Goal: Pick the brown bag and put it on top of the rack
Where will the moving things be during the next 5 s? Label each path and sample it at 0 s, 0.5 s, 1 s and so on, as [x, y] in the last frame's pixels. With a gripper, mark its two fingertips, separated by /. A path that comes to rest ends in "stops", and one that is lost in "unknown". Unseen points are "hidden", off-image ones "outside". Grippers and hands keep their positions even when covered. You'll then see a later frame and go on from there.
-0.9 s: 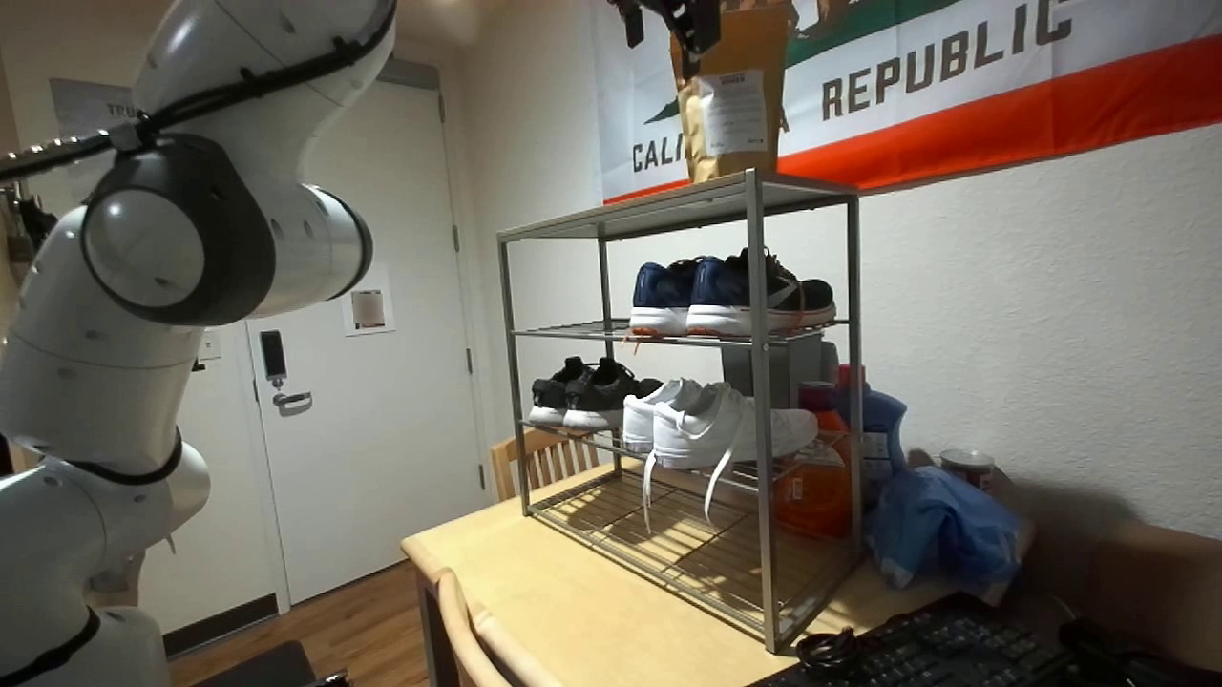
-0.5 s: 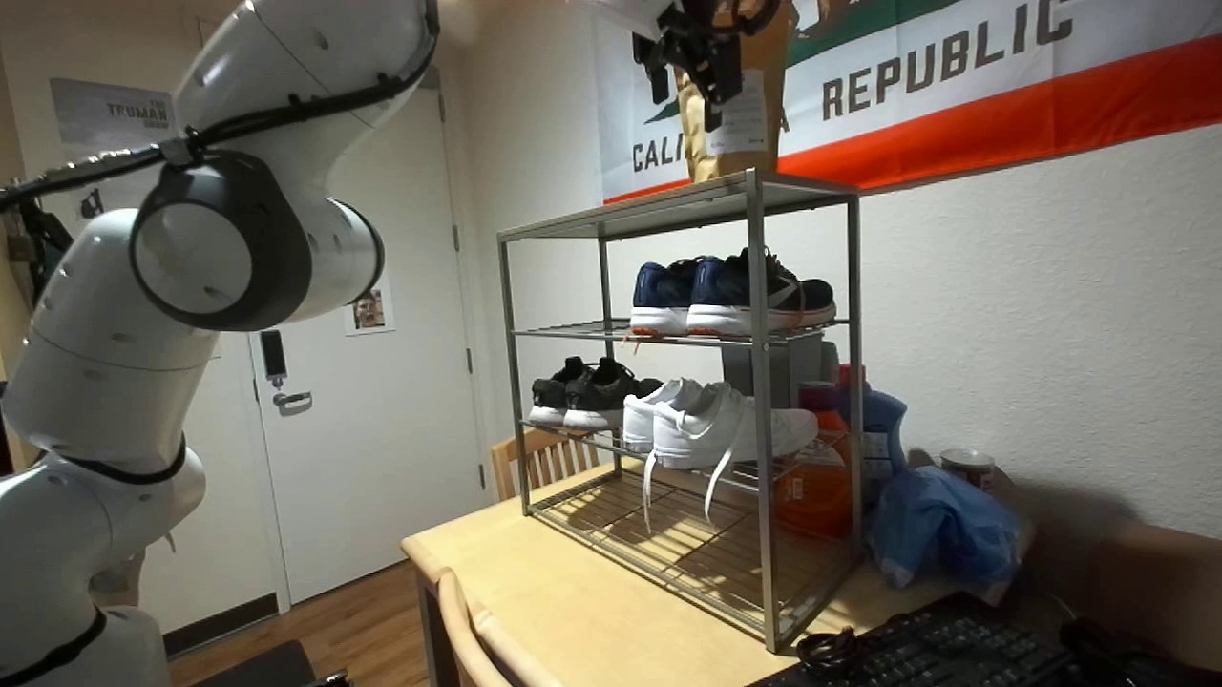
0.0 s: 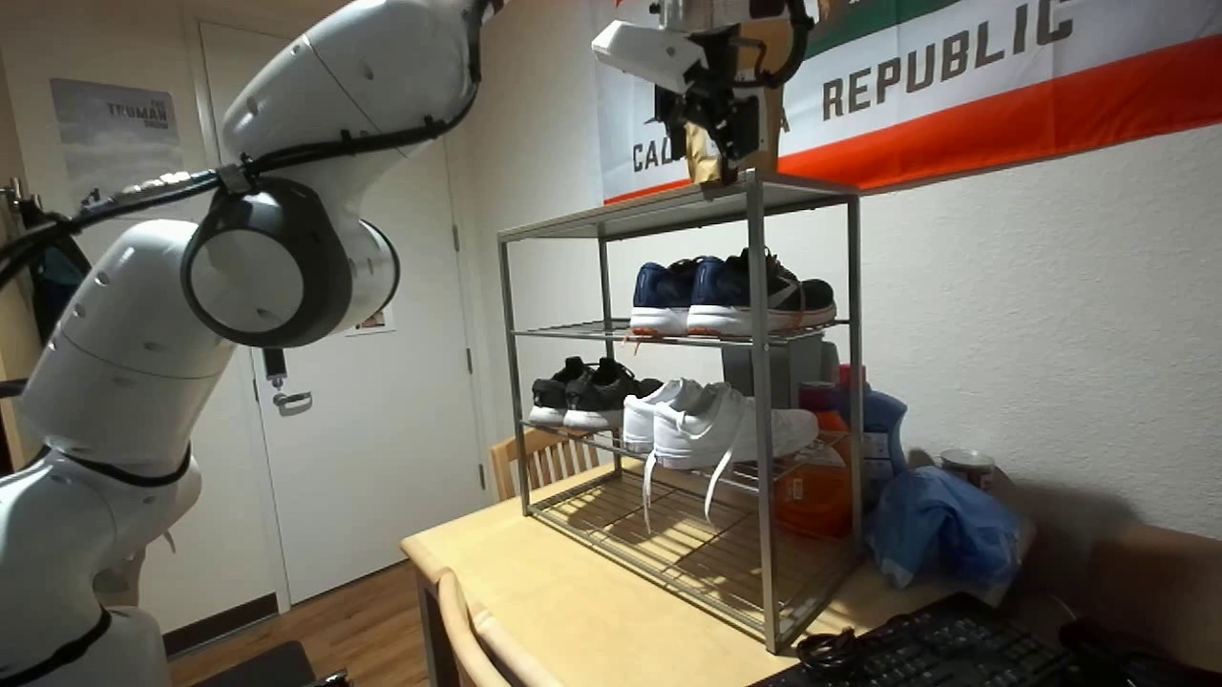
gripper: [726, 181]/[679, 158] [728, 185]/[681, 161] [729, 202]/[683, 182] [709, 210]/[664, 190] [679, 223]/[636, 209] [664, 241]/[623, 233] [660, 239]/[617, 235] [655, 200]/[608, 202] [643, 178]/[595, 183] [638, 181]/[589, 185] [649, 219]/[602, 225]

